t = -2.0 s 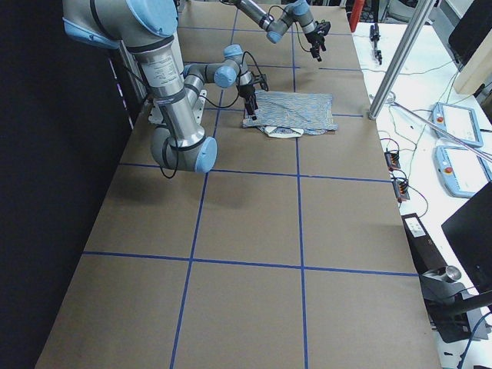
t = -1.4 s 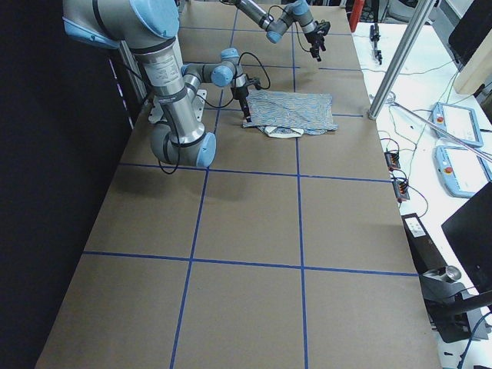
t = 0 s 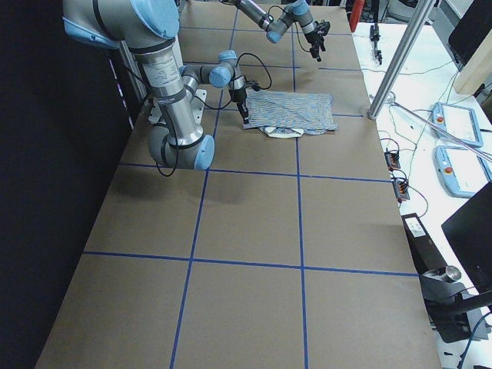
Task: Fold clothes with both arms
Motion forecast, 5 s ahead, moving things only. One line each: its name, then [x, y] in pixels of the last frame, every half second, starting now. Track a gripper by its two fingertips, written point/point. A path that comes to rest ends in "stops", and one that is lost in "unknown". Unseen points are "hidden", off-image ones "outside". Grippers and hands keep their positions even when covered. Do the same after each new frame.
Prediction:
robot's right gripper: [247, 124]/[247, 124] [241, 132]/[241, 132] [247, 126]/[250, 131] [265, 123]/[268, 131] [265, 128]/[269, 136] [268, 132]/[272, 139] [272, 142]/[277, 149] [274, 143]/[278, 150] [284, 123]/[287, 130] [292, 122]/[295, 129] [297, 130]/[302, 137]

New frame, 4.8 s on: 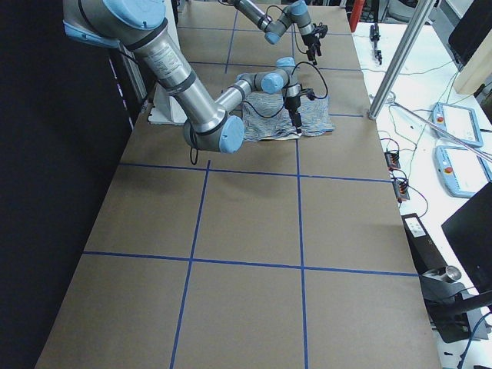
striped shirt: [286, 116] [286, 116] [286, 116] [286, 116] [286, 116] [287, 118] [288, 120] [291, 126] [294, 131] stops
robot's right gripper: [294, 127]/[299, 134] [301, 136]/[307, 142] [306, 145]/[313, 151] [299, 121]/[302, 129] [295, 124]/[298, 132] [296, 128]/[300, 135] [297, 134]/[302, 140] [305, 149]/[311, 156] [311, 154]/[317, 161] [314, 162]/[321, 172] [317, 136]/[321, 146]

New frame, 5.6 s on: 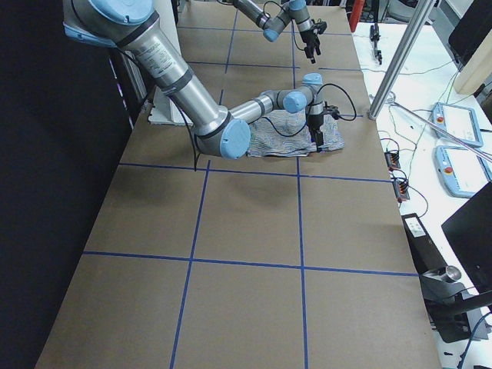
robot's left gripper: [318, 58]/[313, 65] [318, 58]/[313, 66] [318, 58]/[313, 65] [298, 67]/[296, 72] [264, 84]/[264, 88] [251, 94]/[253, 97] [249, 102]/[252, 104] [250, 104]/[253, 106] stops
robot's right gripper: [313, 142]/[319, 152] [318, 155]/[326, 163] [326, 168]/[335, 177] [312, 149]/[318, 163] [282, 130]/[280, 147] [273, 119]/[266, 137] stops

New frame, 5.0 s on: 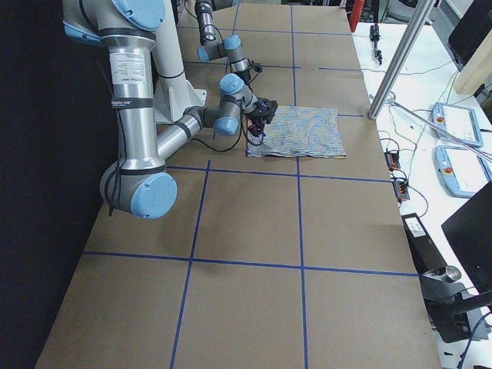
robot's left gripper: [251, 106]/[252, 107] [252, 106]/[252, 106] [254, 105]/[254, 105] [256, 103]/[257, 103] [257, 103]/[257, 103] [257, 103]/[257, 103] [257, 103]/[257, 103] [256, 103]/[257, 103] [256, 103]/[256, 103] [257, 103]/[257, 103] [257, 97]/[257, 97]
robot's right gripper: [272, 117]/[265, 135] [270, 119]/[262, 136] [269, 124]/[261, 136] [267, 133]/[259, 143] [262, 136]/[255, 145] [260, 137]/[254, 146] [260, 141]/[254, 148] [258, 143]/[255, 147] [258, 143]/[255, 146] [258, 141]/[257, 142] [259, 134]/[259, 134]

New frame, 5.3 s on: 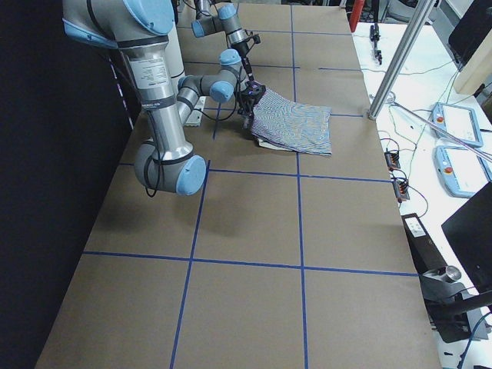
striped shirt: [287, 125] [278, 125] [270, 125] [267, 125] [269, 127] [271, 128] stops
robot's left gripper: [252, 83]/[252, 83] [243, 63]/[243, 63] [261, 73]/[261, 73] [281, 89]/[281, 89] [285, 98]/[285, 98] [286, 99]/[286, 100] [290, 97]/[290, 97] [291, 90]/[291, 95] [293, 76]/[291, 83] stops
robot's right gripper: [253, 118]/[253, 118] [233, 96]/[233, 96] [244, 107]/[244, 107] [267, 119]/[267, 119] [282, 128]/[281, 129] [286, 133]/[286, 133] [287, 134]/[287, 134] [289, 130]/[286, 137] [283, 117]/[280, 130] [274, 119]/[273, 130] [270, 123]/[271, 133]

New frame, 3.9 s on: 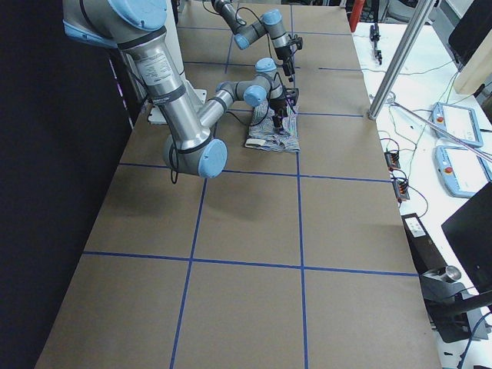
striped shirt: [274, 128] [274, 128] [274, 128] [279, 131] [283, 134] stops
robot's left gripper: [293, 76]/[291, 84] [293, 75]/[291, 82] [292, 75]/[291, 82] [292, 75]/[291, 82] [292, 75]/[291, 82] [292, 75]/[290, 82] [290, 83]/[290, 90] [289, 100]/[291, 108] [288, 109]/[291, 118] [299, 105]/[302, 115] [315, 93]/[320, 102]
robot's right gripper: [286, 118]/[282, 131] [275, 118]/[274, 130] [270, 122]/[271, 133] [278, 128]/[279, 138] [305, 141]/[307, 149] [320, 148]/[324, 157] [320, 138]/[324, 149] stops

